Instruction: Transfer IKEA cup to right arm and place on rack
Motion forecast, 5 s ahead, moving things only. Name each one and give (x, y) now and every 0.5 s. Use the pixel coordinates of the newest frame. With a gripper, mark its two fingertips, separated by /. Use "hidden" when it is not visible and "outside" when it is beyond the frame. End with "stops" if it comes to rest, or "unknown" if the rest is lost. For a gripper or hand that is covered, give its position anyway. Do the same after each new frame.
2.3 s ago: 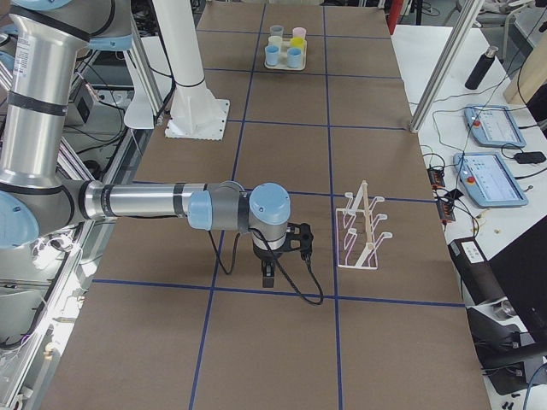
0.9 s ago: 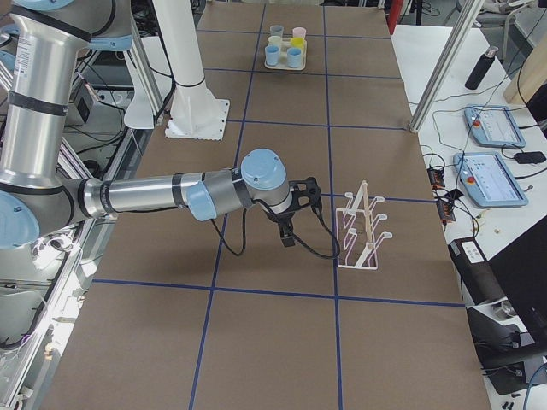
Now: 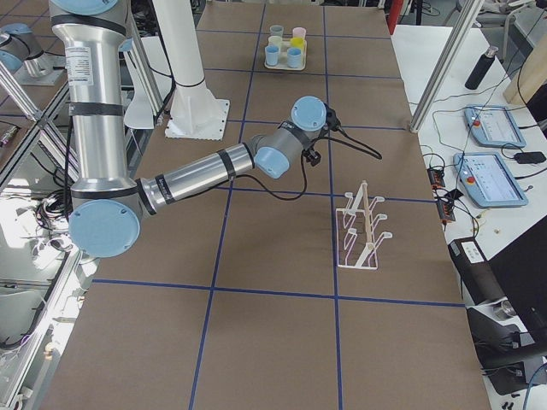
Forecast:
pink cup: (299, 35) (299, 35) (299, 35) (299, 35) (299, 35) (299, 35) (299, 35) (299, 35) (301, 30) (305, 21) (309, 12)
robot's left gripper: outside/(313, 1) (311, 3)/(307, 9) (307, 10)/(304, 16) (303, 16)/(301, 22) (303, 19)/(300, 25) (301, 25)/(300, 28) (300, 28)/(300, 29) (300, 28)/(300, 29) (303, 22)/(303, 22) (310, 7)/(310, 7) outside
robot's right gripper: (292, 138)/(308, 159) (294, 115)/(310, 133) (292, 101)/(309, 115) (286, 98)/(305, 109) (283, 99)/(301, 110) (283, 100)/(301, 110) (282, 100)/(301, 110) (281, 97)/(300, 107) (278, 94)/(297, 104) (271, 87)/(291, 96) (269, 82)/(289, 91)

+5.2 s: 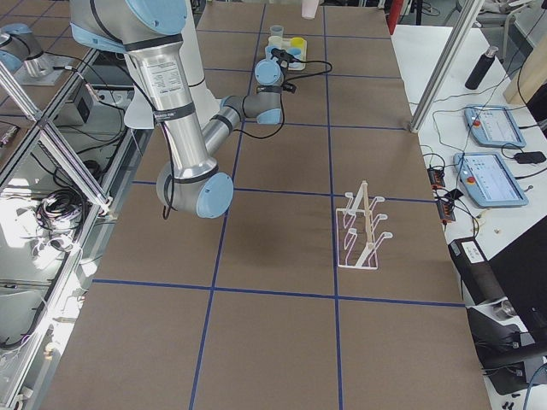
pink cup: (310, 8) (305, 23) (299, 40) (293, 50) (289, 56) (284, 63) (282, 65) (282, 65) (286, 67) (295, 71) (307, 77)
robot's left gripper: (310, 1)/(310, 1) (307, 19)/(307, 18) (299, 38)/(299, 38) (291, 49)/(291, 49) (285, 58)/(285, 57) (282, 62)/(282, 62) (280, 64)/(280, 64) (280, 64)/(280, 64) (279, 65)/(280, 62) (288, 62)/(291, 54) (302, 56)/(304, 53)
robot's right gripper: (269, 80)/(288, 88) (267, 79)/(286, 86) (266, 77)/(286, 83) (267, 73)/(287, 80) (268, 72)/(287, 78) (268, 70)/(288, 77) (269, 70)/(287, 76) (271, 71)/(285, 76) (271, 71)/(285, 75) (276, 73)/(290, 78) (297, 85)/(311, 88)

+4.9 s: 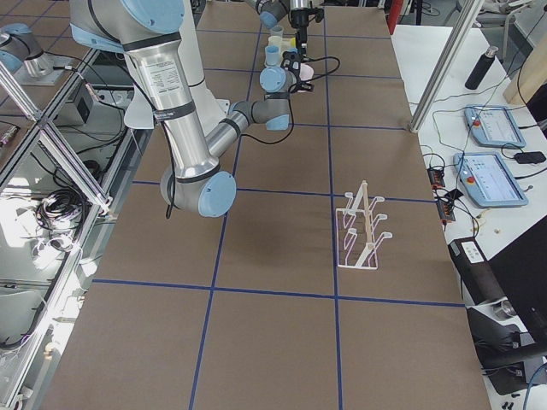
pink cup: (303, 75) (331, 92) (356, 114) (380, 140) (400, 166) (406, 189) (412, 212) (406, 213) (399, 210) (392, 208) (389, 211)
robot's left gripper: (300, 57)/(303, 54) (315, 34)/(314, 38) (321, 10)/(317, 18) stops
robot's right gripper: (294, 83)/(308, 87) (321, 101)/(337, 100) (359, 124)/(376, 115) (389, 152)/(404, 135) (403, 178)/(415, 161) (415, 213)/(426, 196) (416, 226)/(427, 209) (409, 219)/(418, 202) (400, 220)/(410, 204) (395, 219)/(405, 203) (391, 221)/(401, 205)

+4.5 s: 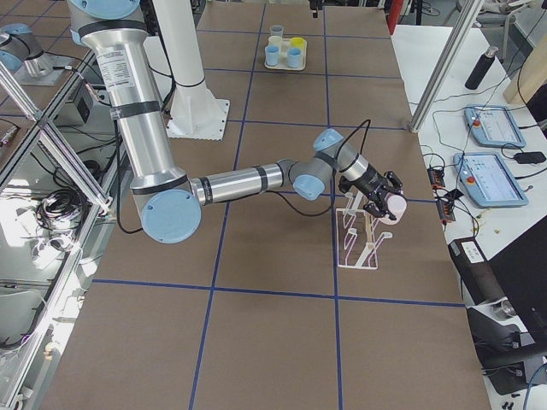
pink cup: (392, 208) (389, 211) (386, 213) (384, 216) (383, 219) (382, 221) stops
robot's left gripper: (320, 10)/(315, 17) (320, 10)/(315, 17) (320, 11)/(315, 18) (320, 10)/(315, 18) (320, 10)/(315, 18) (320, 10)/(315, 18) (320, 10)/(315, 18) (321, 10)/(315, 17) (318, 12)/(312, 20) (314, 17)/(309, 25) (309, 25)/(305, 32)
robot's right gripper: (395, 219)/(405, 203) (391, 221)/(401, 205) (388, 223)/(397, 207) (386, 224)/(395, 209) (385, 225)/(394, 209) (385, 225)/(394, 209) (386, 218)/(396, 201) (379, 183)/(392, 165) (352, 158)/(372, 151) (328, 138)/(350, 141) (319, 133)/(339, 139)

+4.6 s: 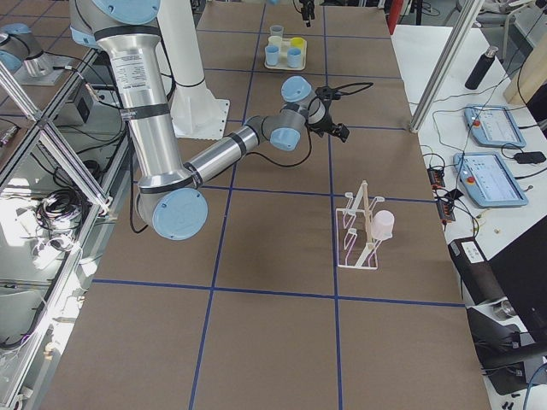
yellow cup: (297, 45) (298, 46) (299, 46) (300, 46) (299, 45) (301, 38) (305, 28) (307, 23) (306, 30) (304, 37) (301, 51)
robot's left gripper: (313, 19)/(309, 26) (306, 29)/(303, 36) (303, 34)/(300, 40) (301, 37)/(301, 38) (300, 37)/(300, 37) (301, 34)/(301, 34) (304, 22)/(304, 22) (312, 7)/(311, 7) (314, 11)/(314, 11) (306, 29)/(306, 29) (302, 45)/(302, 45)
robot's right gripper: (323, 136)/(344, 140) (318, 133)/(338, 139) (318, 133)/(338, 139) (317, 133)/(337, 139) (317, 134)/(337, 139) (315, 132)/(335, 137) (307, 125)/(326, 129) (300, 111)/(319, 115) (295, 101)/(314, 105) (290, 97)/(308, 100) (285, 91)/(304, 95)

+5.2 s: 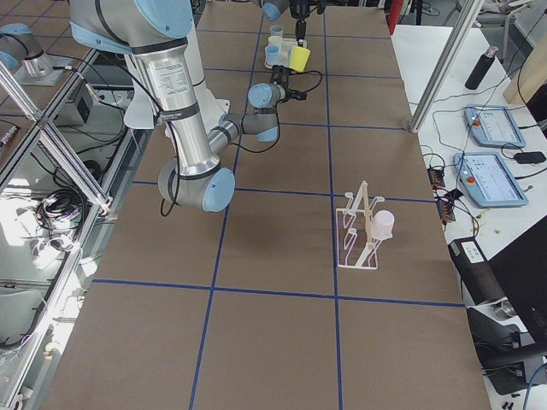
yellow cup: (299, 58) (298, 66) (297, 73) (296, 80) (295, 80) (300, 84) (307, 90) (315, 96) (337, 107) (358, 123) (379, 143)
robot's left gripper: (300, 51)/(300, 51) (297, 62)/(297, 61) (298, 68)/(298, 68) (296, 71)/(296, 71) (295, 71)/(295, 71) (295, 70)/(295, 69) (299, 64)/(303, 60) (311, 50)/(312, 52) (317, 22)/(314, 29) (321, 2)/(316, 11) (318, 1)/(313, 9)
robot's right gripper: (285, 89)/(303, 94) (285, 87)/(303, 92) (285, 85)/(303, 90) (285, 83)/(303, 89) (287, 84)/(301, 88) (287, 84)/(300, 88) (290, 87)/(303, 91) (308, 103)/(321, 105) (331, 114)/(346, 110) (365, 129)/(380, 116) (392, 150)/(404, 135)

